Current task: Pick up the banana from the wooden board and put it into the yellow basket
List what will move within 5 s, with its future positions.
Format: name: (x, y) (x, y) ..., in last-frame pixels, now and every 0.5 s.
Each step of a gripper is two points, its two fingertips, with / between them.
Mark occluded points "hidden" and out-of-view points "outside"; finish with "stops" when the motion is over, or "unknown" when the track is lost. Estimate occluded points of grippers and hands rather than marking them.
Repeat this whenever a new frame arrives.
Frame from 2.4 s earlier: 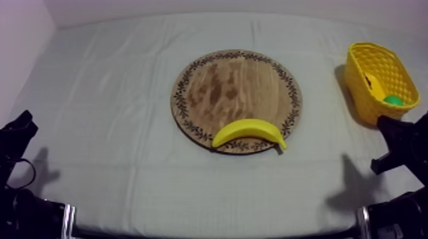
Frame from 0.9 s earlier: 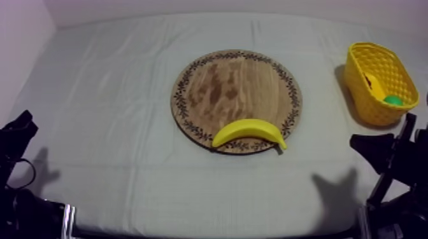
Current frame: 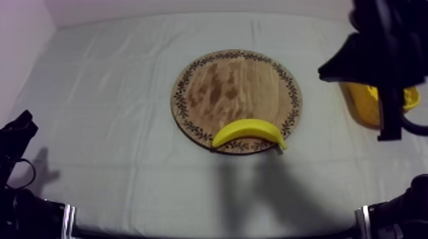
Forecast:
yellow banana: (249, 131) (249, 131) (249, 131) (249, 131) (249, 131) (249, 131) (249, 131) (248, 131) (247, 122) (249, 81) (269, 28)
robot's right gripper: (322, 68)/(322, 67) (266, 32)/(266, 31) (257, 50)/(260, 14) (256, 77)/(261, 16) (261, 126)/(261, 74) (254, 141)/(254, 97) (247, 144)/(248, 103) (245, 135)/(246, 115) (242, 129)/(243, 112) (240, 87)/(242, 68) (255, 20)/outside

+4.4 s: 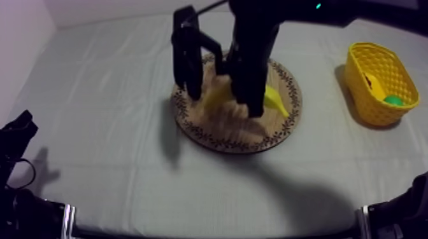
yellow banana: (247, 94) (259, 30) (308, 22) (357, 14) (407, 16) (407, 37) (393, 66) (387, 72) (380, 78) (377, 80) (377, 80)
robot's right gripper: (240, 99)/(241, 80) (252, 35)/(255, 14) (279, 3)/outside (341, 2)/outside (402, 13)/(413, 9) (402, 32)/(413, 28) (387, 62)/(399, 59) (375, 72)/(401, 66) (379, 56)/(407, 50) (386, 39)/(407, 35) (390, 34)/(392, 34)

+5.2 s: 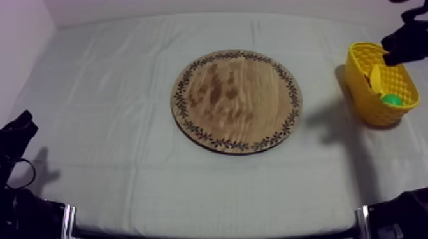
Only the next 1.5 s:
robot's right gripper: (389, 42)/(390, 42) (383, 82)/(384, 82) (381, 117)/(382, 117) (384, 119)/(384, 119)

